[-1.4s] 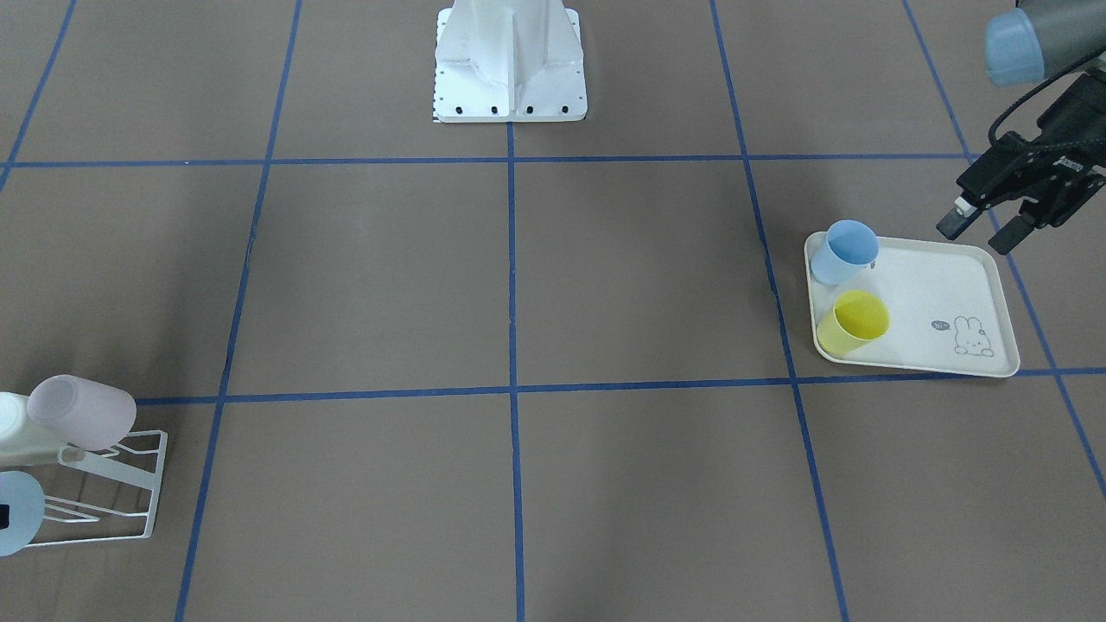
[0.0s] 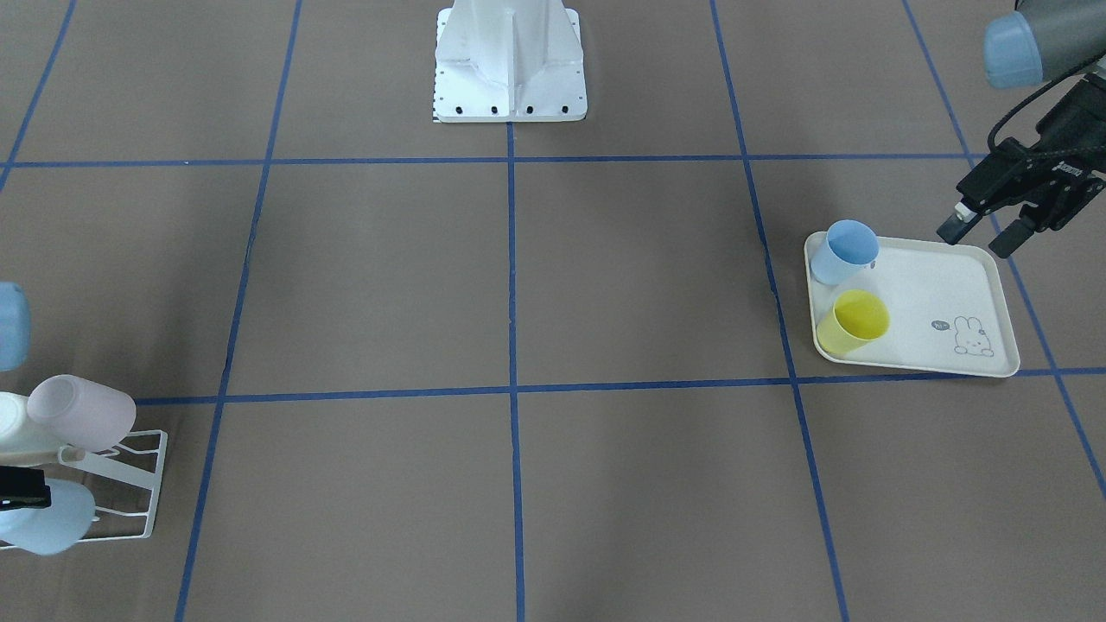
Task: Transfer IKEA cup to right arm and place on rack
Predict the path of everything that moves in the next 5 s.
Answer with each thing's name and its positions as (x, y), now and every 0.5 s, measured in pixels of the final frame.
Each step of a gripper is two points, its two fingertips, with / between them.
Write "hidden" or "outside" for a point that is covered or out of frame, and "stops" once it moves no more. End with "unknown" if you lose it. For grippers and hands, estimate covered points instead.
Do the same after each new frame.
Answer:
blue cup: (843, 252) (843, 252) (843, 252) (843, 252) (843, 252) (838, 247) (832, 241) (825, 234) (779, 211) (705, 172) (629, 132)
robot's left gripper: (996, 255)/(947, 242) (1026, 264)/(969, 254) (986, 258)/(927, 256) (916, 240)/(862, 238) (901, 239)/(849, 238) (886, 245)/(852, 244) (846, 250)/(844, 250) (850, 234)/(848, 234) (811, 211)/(809, 210) (728, 183)/(727, 183) (624, 126)/(623, 125)
robot's right gripper: (41, 493)/outside (27, 492)/outside (27, 392)/outside (42, 312)/outside (50, 303)/outside (53, 303)/outside (55, 305)/outside (63, 304)/outside (155, 289)/(77, 313) (279, 248)/(218, 276) (372, 165)/(332, 205)

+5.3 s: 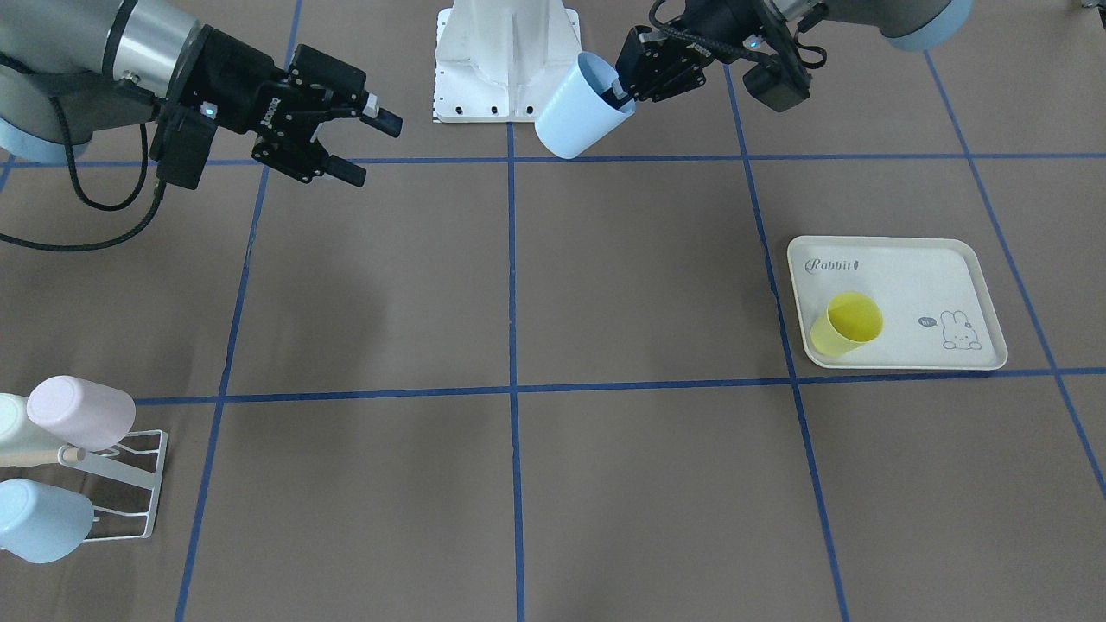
blue cup: (582, 107) (562, 65) (542, 26) (526, 1) (520, 0) (516, 0) (513, 0) (510, 0) (507, 0) (493, 18) (461, 70)
robot's left gripper: (591, 110)/(590, 109) (570, 82)/(570, 82) (551, 20)/(551, 19) outside outside outside outside outside outside outside (592, 43)/(598, 14)
robot's right gripper: (416, 107)/(388, 159) (450, 12)/(444, 84) outside/(468, 49) outside/(484, 26) outside/(488, 12) outside/(489, 13) outside/(492, 10) outside/(495, 4) outside/(495, 0) outside outside/(472, 25)

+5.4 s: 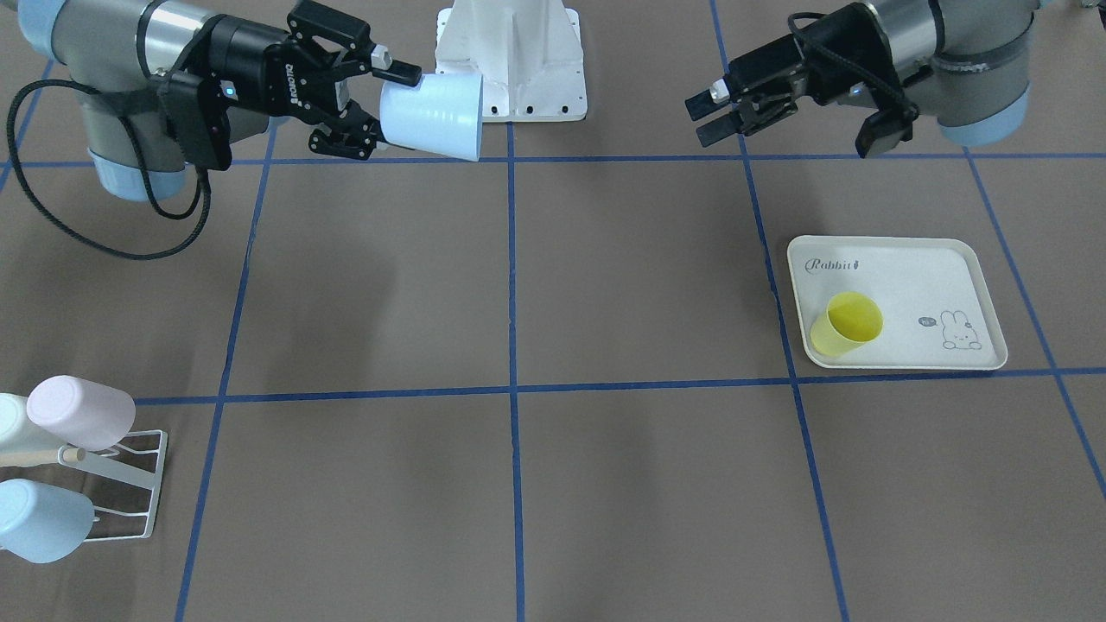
blue cup: (432, 116) (307, 217) (181, 319) (12, 410) hidden hidden hidden hidden hidden hidden hidden
robot's left gripper: (694, 137)/(685, 110) (787, 202)/(762, 182) (849, 245)/(812, 232) (911, 268)/(865, 261) (921, 269)/(875, 264) stops
robot's right gripper: (418, 84)/(418, 140) (343, 193)/(318, 242) (179, 284)/(130, 325) outside outside outside outside outside outside outside outside

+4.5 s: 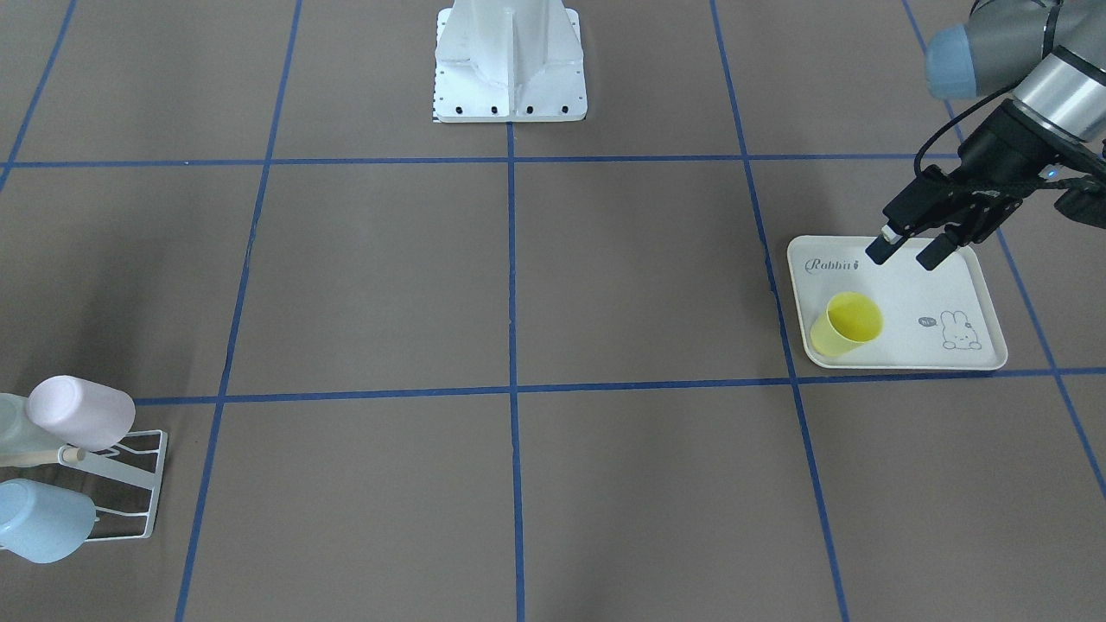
yellow cup: (847, 325) (847, 325) (847, 325) (847, 325) (847, 325) (847, 325) (847, 325) (847, 325) (847, 325) (847, 323) (848, 300)
robot's left gripper: (921, 265)/(874, 259) (922, 265)/(875, 258) (927, 265)/(879, 257) (976, 264)/(922, 256) (1000, 267)/(938, 264) (992, 266)/(929, 263) (956, 272)/(895, 267) (930, 300)/(869, 295) (922, 315)/(862, 310) (904, 316)/(852, 311) (881, 315)/(854, 313)

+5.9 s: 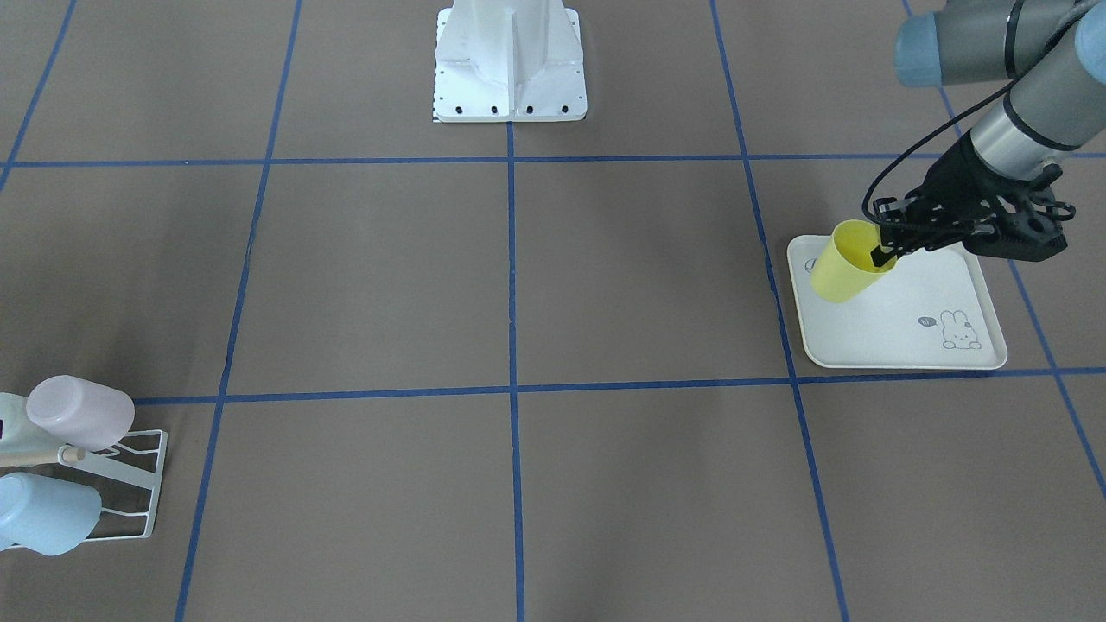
yellow cup: (850, 261) (773, 228) (695, 195) (638, 161) (603, 126) (569, 92) (553, 57) (545, 22) (537, 5) (528, 7) (520, 8)
robot's left gripper: (879, 261)/(877, 261) (799, 221)/(797, 221) (697, 184)/(696, 184) (623, 157)/(622, 157) (597, 128)/(596, 127) (581, 88)/(581, 87) (572, 40)/(572, 39) (559, 10)/(559, 9) (548, 0)/outside (539, 6)/(540, 6) (529, 6)/(530, 5)
robot's right gripper: outside (155, 362)/(74, 390) (316, 280)/(253, 307) (415, 192)/(374, 231) (438, 105)/(420, 162) (446, 57)/(442, 124) (457, 18)/(461, 93) outside/(477, 64) outside/(488, 53) stops

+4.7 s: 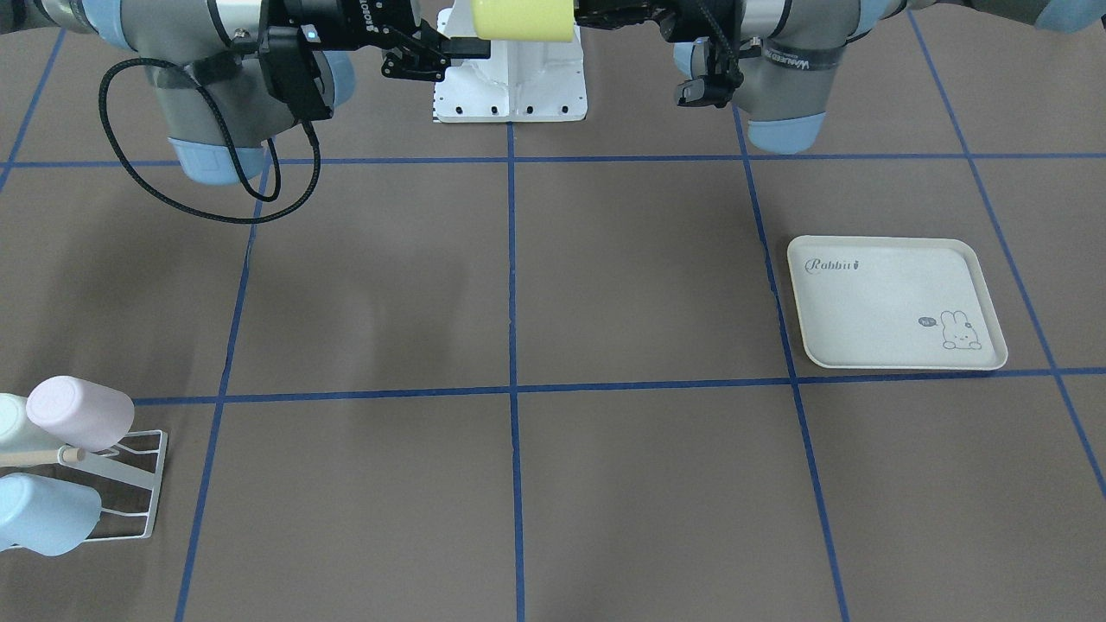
yellow cup: (524, 9) (517, 7) (511, 5) (492, 21) (459, 58) (426, 94) hidden hidden hidden hidden hidden
robot's left gripper: (534, 7)/(535, 7) (525, 4)/(525, 3) (521, 4)/(521, 3) (526, 7)/outside (606, 70)/(626, 41) (692, 145)/(692, 115) (815, 207)/(797, 179) (878, 246)/(849, 223) (1000, 284)/(955, 267) outside/(1051, 282) outside/(1083, 270)
robot's right gripper: outside/(491, 50) outside/(493, 44) outside/(497, 39) outside/(498, 34) outside/(485, 37) (403, 86)/(401, 142) (248, 210)/(222, 257) outside outside outside outside

